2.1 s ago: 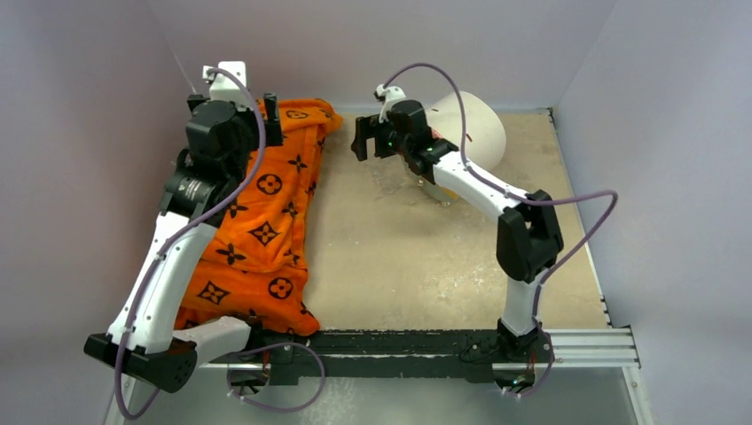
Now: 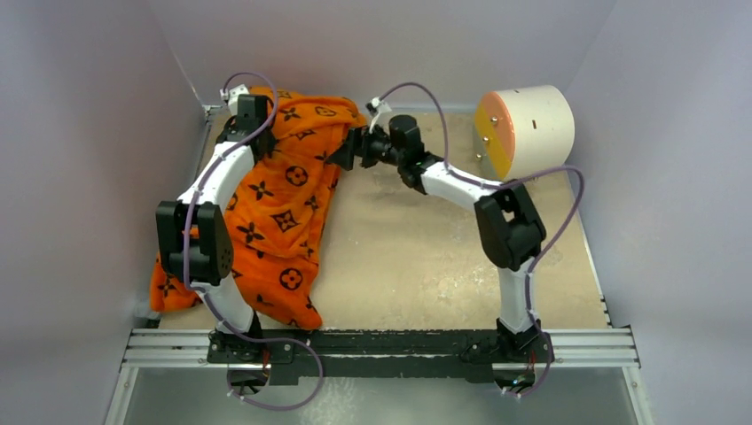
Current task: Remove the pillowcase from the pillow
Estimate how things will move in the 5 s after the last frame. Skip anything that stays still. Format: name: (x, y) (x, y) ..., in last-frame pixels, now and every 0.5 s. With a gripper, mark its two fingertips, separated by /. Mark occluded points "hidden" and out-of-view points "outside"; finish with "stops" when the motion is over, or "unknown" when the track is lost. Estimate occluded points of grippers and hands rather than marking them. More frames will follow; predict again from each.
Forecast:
orange patterned pillowcase: (266, 214) (277, 202) (313, 197) (362, 197) stops
white pillow: (269, 211) (280, 200) (314, 194) (362, 191) stops
robot's left gripper: (267, 145)/(268, 145) (281, 134)/(296, 125) (297, 114)/(318, 122) (345, 167)/(368, 180) (336, 172)/(364, 190) (358, 188)/(382, 214) (372, 197)/(392, 225) (365, 187)/(386, 213) (357, 162)/(380, 188) (334, 146)/(359, 171) (354, 184)/(355, 186)
robot's right gripper: (331, 158)/(352, 152) (326, 174)/(331, 175) (380, 151)/(382, 151) (429, 117)/(454, 118) (442, 150)/(471, 150) (432, 165)/(462, 162) (434, 173)/(465, 170) (432, 176)/(462, 173) (432, 179)/(462, 174) (436, 180)/(466, 175) (399, 205)/(426, 191)

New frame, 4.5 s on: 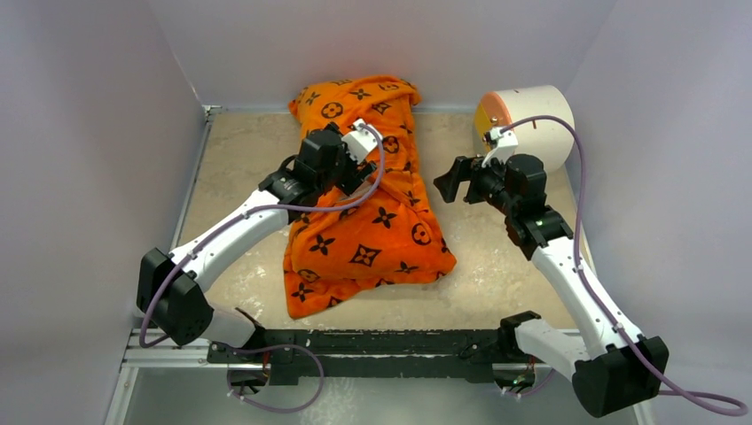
orange patterned pillowcase: (361, 196) (359, 196) (352, 194) (339, 190) (354, 191) (330, 194) (330, 194) (330, 194) (340, 192) (348, 189) (319, 193)
white pillow: (361, 191) (359, 191) (352, 190) (340, 188) (352, 187) (330, 189) (330, 189) (330, 189) (340, 187) (349, 186) (323, 191)
robot's left gripper: (334, 147)/(359, 172) (353, 184)/(355, 185) (343, 147)/(345, 148) (320, 139)/(322, 139) (316, 133)/(317, 133) (308, 150)/(310, 149) (318, 141)/(319, 141) (327, 146)/(328, 146) (317, 144)/(319, 143) (288, 145)/(290, 144) (316, 156)/(325, 154)
robot's right gripper: (436, 180)/(466, 175) (397, 207)/(424, 192) (330, 242)/(359, 225) (329, 233)/(329, 233) (430, 224)/(430, 224) (380, 210)/(416, 205) (320, 204)/(355, 192) (288, 199)/(320, 189) (342, 212)/(342, 212) (427, 177)/(427, 177) (414, 188)/(414, 188)

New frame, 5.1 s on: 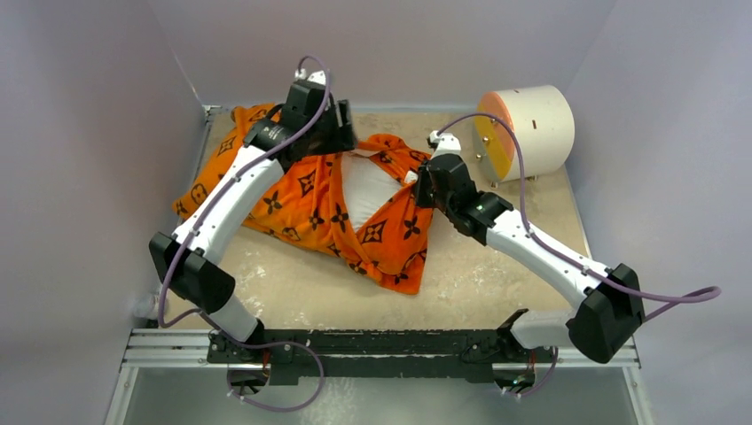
orange patterned pillowcase: (317, 194) (316, 194) (315, 195) (318, 195) (313, 189) (303, 180) (298, 177) (295, 172) (287, 144) (286, 152) (285, 159)
white pillow: (322, 191) (320, 192) (320, 193) (322, 192) (316, 185) (306, 177) (300, 173) (296, 168) (289, 142) (288, 149) (287, 156)
robot's left gripper: (334, 146)/(358, 142) (367, 179)/(395, 178) (349, 190)/(382, 187) (373, 200)/(375, 199) (333, 159)/(335, 158) (313, 144)/(315, 143) (318, 152)/(320, 151) (318, 148)/(320, 147) (296, 102)/(297, 101) (304, 126)/(306, 125) (304, 128)/(306, 127)
robot's right gripper: (415, 188)/(415, 188) (421, 193)/(421, 193) (424, 196)/(424, 196) (428, 199)/(428, 199) (418, 202)/(418, 202) (401, 210)/(429, 208) (343, 195)/(374, 188) (342, 219)/(348, 218) (372, 261)/(373, 261) (324, 171)/(360, 171) (341, 194)/(354, 194)

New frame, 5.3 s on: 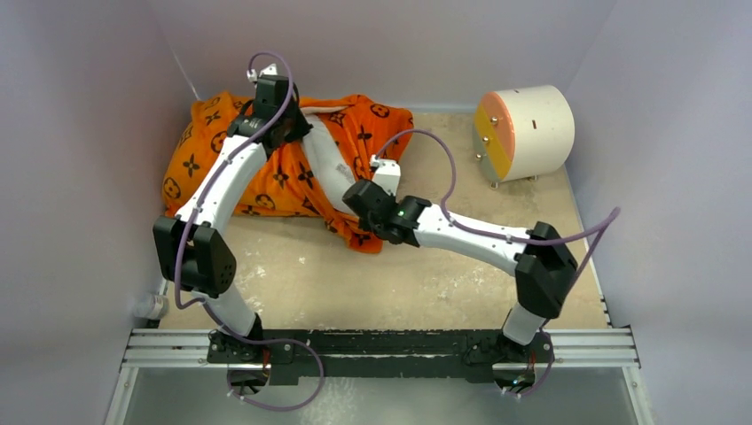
robot's left gripper: (304, 126)/(306, 125) (280, 117)/(281, 115) (305, 140)/(308, 138) (324, 166)/(352, 164) (339, 188)/(354, 187) (340, 188)/(342, 188) (338, 192)/(340, 191) (325, 200)/(328, 200) (305, 176)/(308, 175) (309, 161)/(312, 160) (325, 144)/(327, 143)
robot's right gripper: (369, 218)/(369, 218) (362, 224)/(363, 224) (361, 186)/(395, 180) (392, 172)/(428, 169) (399, 173)/(434, 172) (378, 163)/(409, 157) (342, 171)/(367, 158) (375, 158)/(382, 156) (401, 164)/(401, 164) (402, 174)/(420, 173) (413, 141)/(429, 149)

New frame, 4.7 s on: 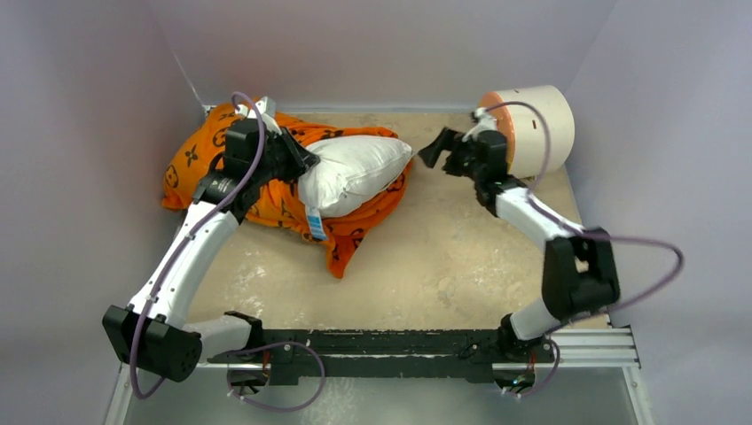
orange patterned pillowcase: (283, 177) (283, 170) (281, 167) (277, 165) (278, 165) (310, 176) (327, 183) (329, 185) (330, 186) (334, 185) (340, 183)
white pillow: (297, 171) (301, 163) (299, 161) (296, 159) (298, 161) (338, 169) (363, 178) (367, 180) (368, 181) (378, 176) (396, 166)
robot's left gripper: (315, 158)/(317, 157) (329, 138)/(332, 137) (333, 131)/(335, 129) (356, 167)/(358, 166) (363, 179)/(367, 179) (318, 144)/(337, 143) (273, 151)/(291, 145) (290, 153)/(292, 152) (292, 159)/(314, 153) (305, 162)/(307, 162) (257, 158)/(258, 157)
robot's right gripper: (418, 153)/(444, 159) (385, 157)/(398, 168) (361, 149)/(369, 163) (370, 141)/(378, 158) (369, 158)/(371, 161) (400, 160)/(401, 161) (435, 176)/(437, 176) (437, 180)/(438, 180) (437, 181)/(438, 182) (435, 182)/(437, 183) (458, 153)/(459, 153)

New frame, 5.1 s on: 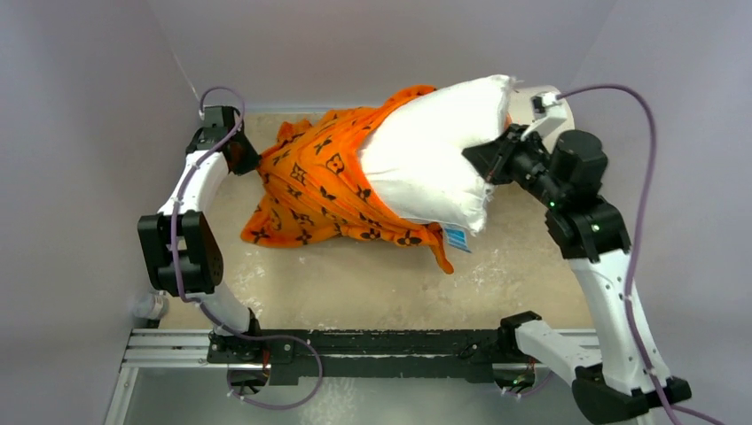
orange patterned pillowcase: (341, 182) (361, 208) (522, 263) (524, 261) (481, 251) (331, 253) (324, 277) (333, 275) (336, 276) (368, 214) (445, 172)
white pillow: (399, 164) (447, 177) (610, 220) (521, 169) (431, 178) (347, 176) (368, 188) (382, 183) (382, 179) (392, 117) (447, 92)
robot's left gripper: (255, 165)/(256, 164) (255, 186)/(256, 185) (199, 196)/(200, 195) (295, 118)/(313, 115) (328, 119)/(343, 119) (270, 82)/(278, 83) (283, 112)/(282, 116) (290, 136)/(293, 141) (302, 164)/(302, 164) (286, 188)/(287, 188) (313, 180)/(330, 177)
robot's right gripper: (470, 148)/(472, 148) (517, 155)/(519, 155) (681, 181)/(685, 180) (507, 120)/(510, 119) (386, 124)/(387, 123) (348, 138)/(349, 134) (403, 136)/(404, 134) (414, 135)/(415, 132) (409, 132)/(411, 129) (416, 28)/(419, 26) outside

